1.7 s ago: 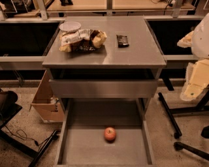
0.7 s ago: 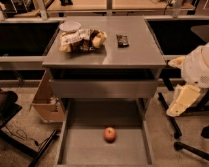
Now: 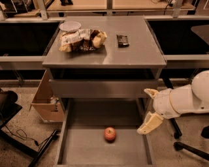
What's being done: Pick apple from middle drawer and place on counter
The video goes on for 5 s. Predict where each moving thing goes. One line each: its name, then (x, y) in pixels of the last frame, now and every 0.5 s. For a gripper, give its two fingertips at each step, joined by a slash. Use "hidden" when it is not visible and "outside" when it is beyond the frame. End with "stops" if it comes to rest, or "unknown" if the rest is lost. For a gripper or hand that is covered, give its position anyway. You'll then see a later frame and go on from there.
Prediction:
robot gripper: (144, 90)/(138, 132) (146, 87)/(133, 124) (141, 90)/(128, 124) (134, 97)/(124, 128) (131, 104)/(122, 133) (128, 105)/(120, 134) (121, 110)/(116, 139) (114, 116)/(111, 144) (110, 118)/(109, 146) (109, 124)/(107, 141) (110, 124)/(108, 138)

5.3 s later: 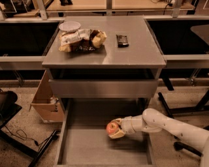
red apple: (113, 129) (122, 113) (129, 92) (134, 76) (136, 72) (134, 72) (135, 72) (136, 60) (137, 48) (136, 42) (134, 50)
robot gripper: (111, 122)/(109, 136) (120, 106)/(118, 121) (128, 85)/(125, 100) (133, 70)/(131, 84) (135, 66)/(133, 80) (133, 65)/(131, 80) (134, 66)/(131, 80) (135, 54)/(132, 68) (136, 43)/(133, 57) (135, 38)/(131, 51) (133, 45)/(129, 57)

